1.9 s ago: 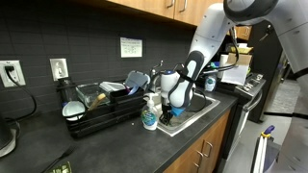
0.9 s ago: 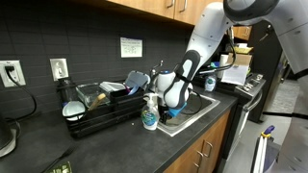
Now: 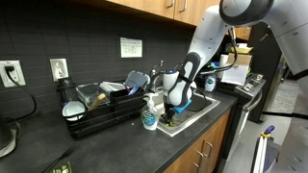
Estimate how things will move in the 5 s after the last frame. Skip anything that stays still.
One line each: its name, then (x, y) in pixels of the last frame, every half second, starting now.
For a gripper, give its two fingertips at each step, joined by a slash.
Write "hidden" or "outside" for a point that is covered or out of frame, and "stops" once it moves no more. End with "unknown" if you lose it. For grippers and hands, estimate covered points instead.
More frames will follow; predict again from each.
yellow and green sponge: (167, 123) (163, 122) (159, 120) (162, 121) (165, 121) (163, 122) (161, 121) (160, 121) stops
black robot gripper: (166, 124)/(169, 122) (162, 123)/(165, 121) (158, 121)/(161, 119) (160, 122)/(163, 120) (163, 122)/(166, 120) (161, 123)/(164, 121) (160, 122)/(163, 120) (159, 122)/(162, 120) (158, 121)/(161, 119) (159, 120)/(162, 118) (161, 120)/(164, 118)

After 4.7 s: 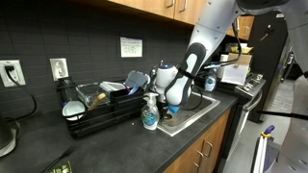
yellow and green sponge: (160, 119) (162, 118) (166, 117) (169, 115) (171, 114) (170, 112) (168, 109) (166, 107) (163, 105) (162, 102) (163, 101)
black robot gripper: (159, 120)/(162, 118) (162, 119)/(164, 117) (165, 118)/(168, 116) (169, 116)/(172, 114) (171, 115)/(174, 113) (170, 113)/(173, 111) (168, 110)/(171, 109) (166, 108)/(169, 106) (163, 106)/(166, 105) (162, 104)/(165, 102) (163, 102)/(166, 100)

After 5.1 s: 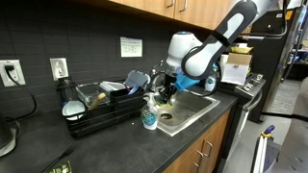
yellow and green sponge: (163, 101) (163, 101) (163, 102) (163, 106) (162, 111) (163, 115) (164, 119) (165, 122) (167, 124) stops
black robot gripper: (163, 102)/(166, 100) (163, 102)/(166, 100) (164, 103)/(167, 101) (163, 107)/(166, 105) (162, 112)/(165, 109) (162, 116)/(165, 113) (162, 118)/(167, 115) (162, 119)/(169, 113) (161, 119)/(172, 111) (164, 115)/(177, 105) (172, 117)/(184, 106)

